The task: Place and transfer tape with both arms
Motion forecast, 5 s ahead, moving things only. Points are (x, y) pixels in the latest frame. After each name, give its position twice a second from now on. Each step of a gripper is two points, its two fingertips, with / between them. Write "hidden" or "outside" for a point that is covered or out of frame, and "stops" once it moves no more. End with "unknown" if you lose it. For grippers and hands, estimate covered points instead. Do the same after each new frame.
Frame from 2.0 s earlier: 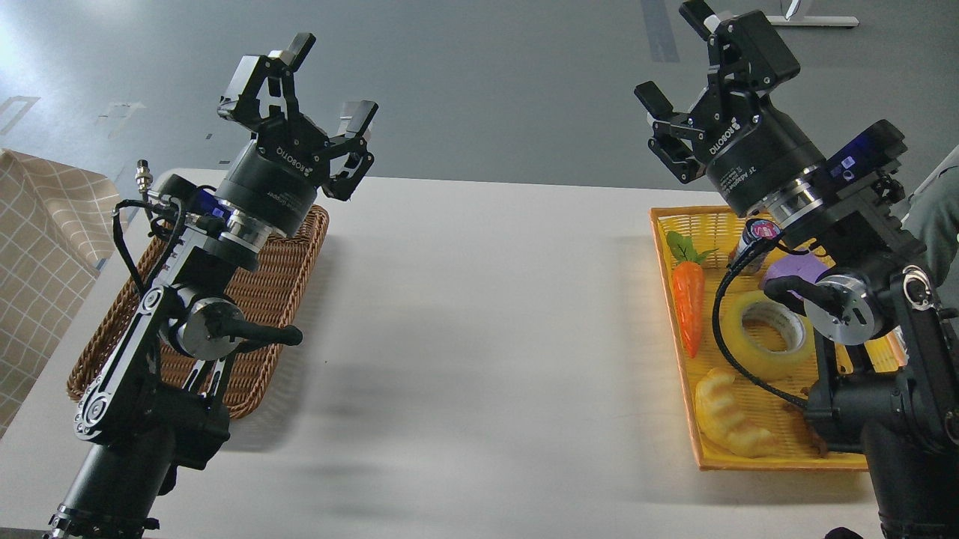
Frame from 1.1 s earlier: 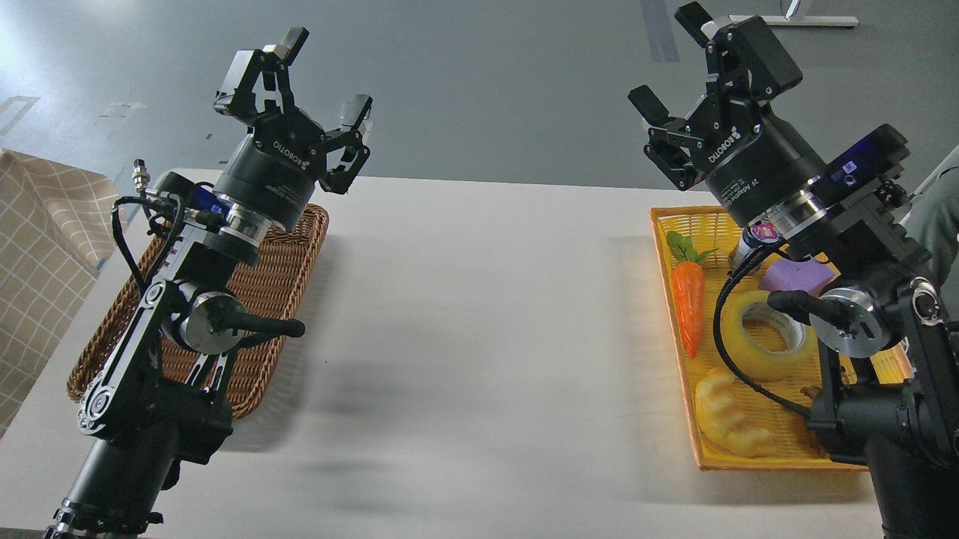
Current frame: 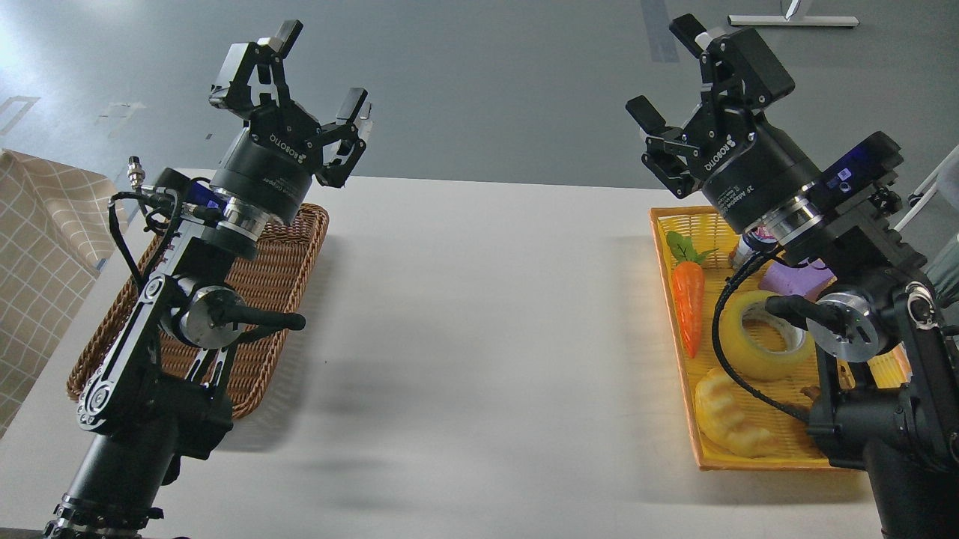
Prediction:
robot's left gripper: (292, 24)/(354, 86) (294, 19)/(356, 82) (294, 17)/(356, 80) (293, 18)/(355, 81) (292, 18)/(354, 80) (291, 20)/(353, 82) (287, 20)/(349, 82) (293, 26)/(354, 88) (288, 33)/(348, 94) (286, 46)/(344, 104) (287, 55)/(343, 112)
robot's right gripper: (679, 20)/(635, 95) (679, 19)/(635, 94) (665, 24)/(625, 100) (702, 14)/(656, 91) (771, 21)/(745, 92) outside/(884, 46) outside outside (822, 243)/(888, 258) (790, 286)/(855, 297) (778, 310)/(842, 321)

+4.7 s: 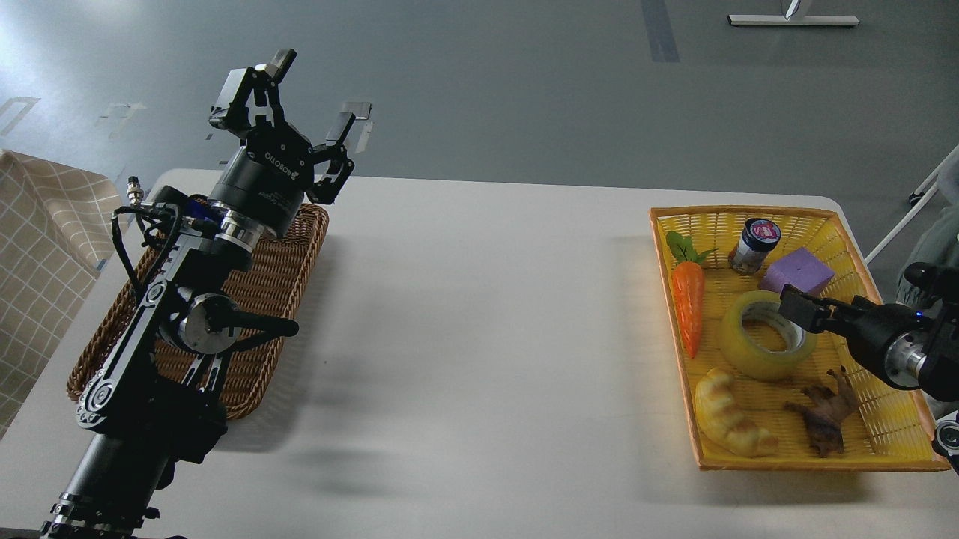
yellow tape roll: (769, 334) (769, 334) (769, 334) (766, 334) (764, 332) (761, 326) (756, 254) (751, 180) (623, 190) (488, 249) (477, 282)
robot's right gripper: (783, 291)/(847, 302) (782, 319)/(845, 332) (775, 319)/(834, 331) (782, 323)/(813, 329) (785, 323)/(806, 327) (788, 322)/(795, 324) (774, 300)/(781, 302) (791, 176)/(798, 177) (596, 172)/(604, 172) (508, 234)/(516, 232) (496, 269)/(505, 267)

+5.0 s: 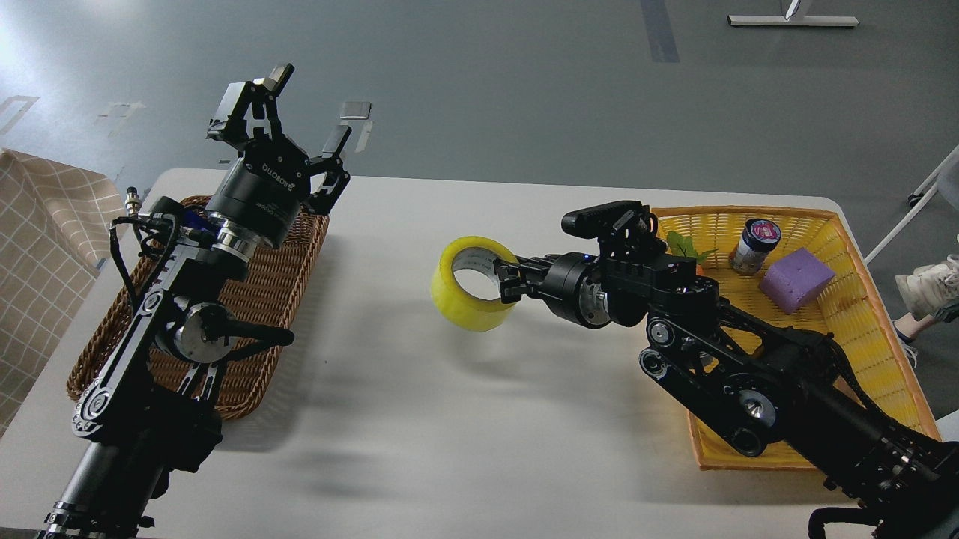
yellow tape roll: (477, 283) (476, 301) (478, 317) (491, 322) (505, 326) stops
robot's left gripper: (284, 67)/(339, 123) (277, 65)/(332, 122) (265, 64)/(322, 120) (262, 68)/(319, 124) (254, 69)/(311, 125) (256, 70)/(313, 125) (254, 59)/(312, 116) (234, 21)/(309, 78) (210, 14)/(297, 68) (231, 24)/(311, 79) (394, 89)/(406, 135)
robot's right gripper: (496, 270)/(505, 268) (492, 290)/(502, 288) (494, 304)/(509, 300) (502, 316)/(543, 307) (497, 271)/(544, 276) (511, 131)/(552, 162) outside/(625, 30) outside outside outside/(790, 32) outside/(803, 17)

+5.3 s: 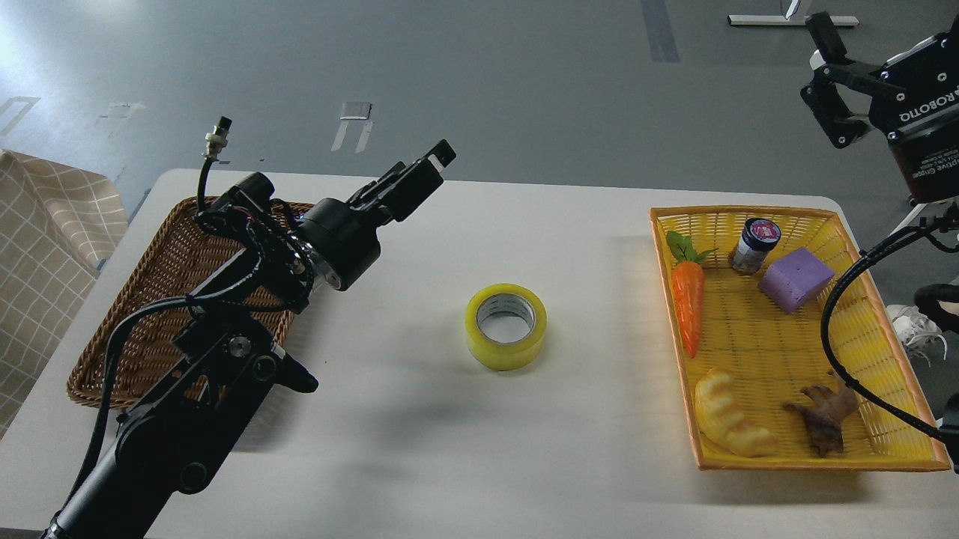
robot's left gripper: (446, 147)/(406, 166) (519, 226)/(465, 232) (510, 261)/(456, 264) (503, 275)/(450, 277) (500, 293)/(447, 291) (508, 297)/(455, 289) (504, 301)/(451, 290) (517, 314)/(464, 299) (526, 323)/(475, 305) (485, 313)/(463, 304) (471, 309)/(471, 309)
robot's right gripper: outside/(825, 7) outside/(834, 4) outside/(844, 1) outside/(843, 7) outside/(843, 11) outside/(841, 20) outside/(842, 26) outside/(843, 32) outside/(847, 37) outside/(853, 45) outside/(852, 53)

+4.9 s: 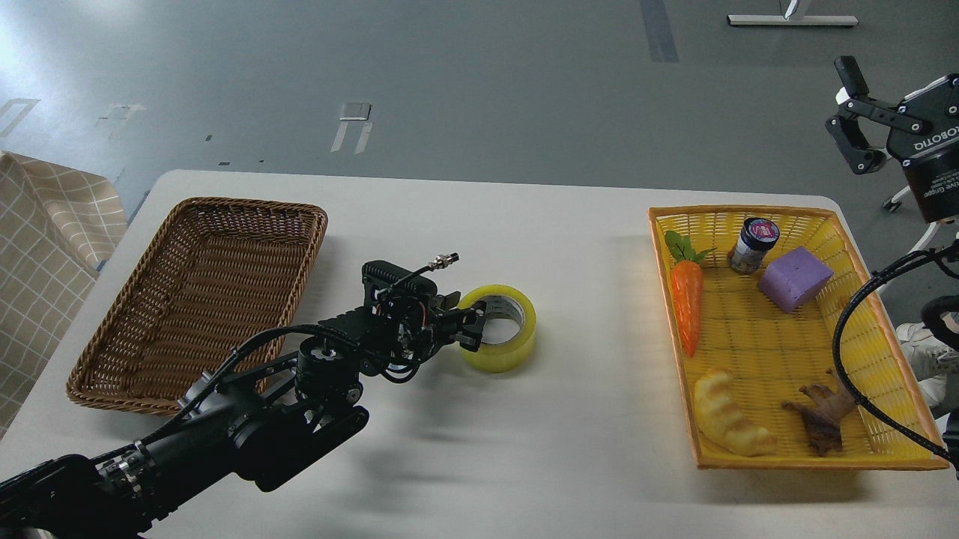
yellow tape roll: (494, 328) (505, 306) (507, 279) (397, 218) (290, 183) (247, 217) (204, 251) (196, 266) (205, 281) (215, 284) (215, 286)
robot's left gripper: (475, 310)/(465, 306) (476, 308)/(476, 308) (491, 256)/(491, 256) (366, 184)/(366, 184) (244, 158)/(244, 158) (184, 200)/(184, 200) (174, 230)/(174, 230) (161, 243)/(161, 243) (180, 263)/(180, 263) (214, 272)/(156, 255) (216, 266)/(155, 248)
robot's right gripper: outside/(852, 51) outside/(849, 67) (956, 4)/(847, 73) (952, 6)/(844, 74) (942, 10)/(837, 78) (935, 17)/(832, 84) (934, 20)/(832, 87) (936, 18)/(833, 85) (933, 24)/(832, 90) (930, 28)/(831, 94) (927, 31)/(828, 96)

